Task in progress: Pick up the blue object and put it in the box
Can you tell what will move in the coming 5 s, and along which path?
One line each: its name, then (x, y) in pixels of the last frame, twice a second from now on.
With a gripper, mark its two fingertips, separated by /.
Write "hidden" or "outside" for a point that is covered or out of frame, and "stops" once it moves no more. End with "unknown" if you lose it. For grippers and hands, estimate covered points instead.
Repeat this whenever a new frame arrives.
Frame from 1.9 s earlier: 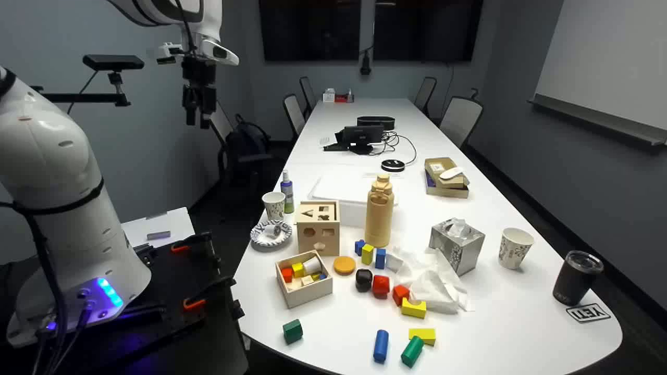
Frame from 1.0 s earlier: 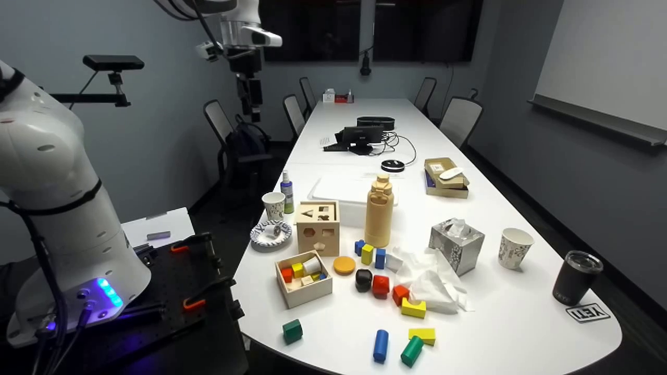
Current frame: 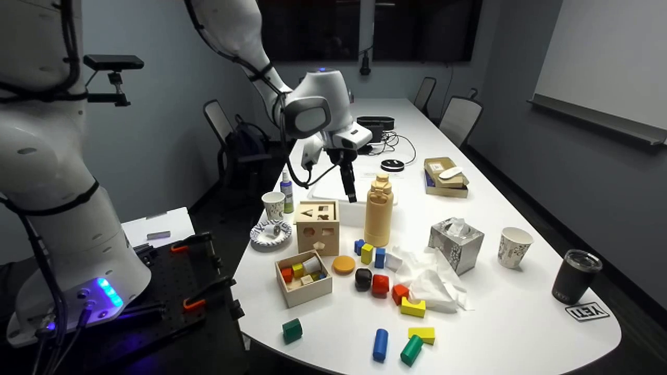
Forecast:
blue block: (360, 248) (360, 248) (360, 248) (360, 248) (360, 248) (360, 248) (360, 247) (360, 245) (360, 233) (359, 221) (349, 206)
gripper: (355, 201)/(352, 184) (358, 225)/(355, 208) (354, 243)/(350, 227) (360, 250)/(355, 234) (357, 252)/(353, 237) (361, 249)/(357, 233) (362, 252)/(357, 237) (361, 251)/(359, 243) (361, 249)/(359, 242) (360, 230)/(358, 224) (352, 210)/(351, 204)

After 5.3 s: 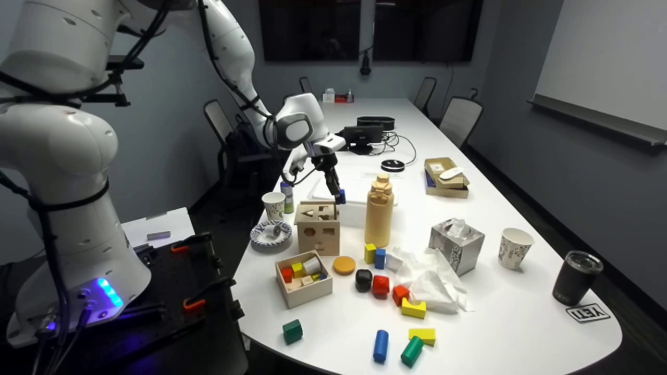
blue block: (340, 197) (319, 197) (311, 202) (314, 205) (321, 209) stops
gripper: (341, 200)/(340, 195) (319, 200)/(320, 195) (311, 206)/(312, 201) (310, 209)/(311, 203) (321, 213)/(323, 207) stops

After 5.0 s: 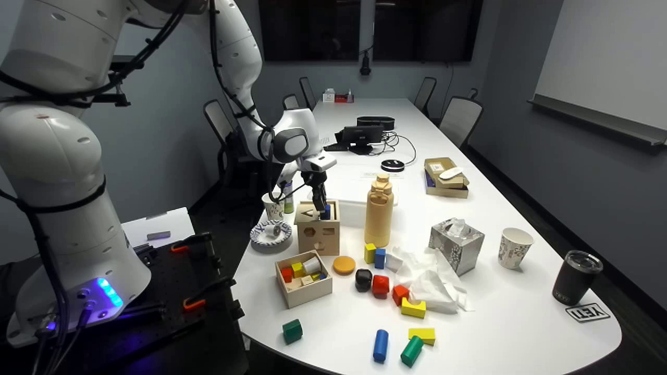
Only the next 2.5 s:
blue block: (325, 211) (324, 212) (324, 212) (323, 215) (321, 227) (320, 237)
gripper: (326, 216)/(326, 210) (325, 216)/(325, 210) (323, 217)/(323, 211) (321, 219)/(322, 212) (315, 225)/(316, 213) (316, 224)/(318, 211)

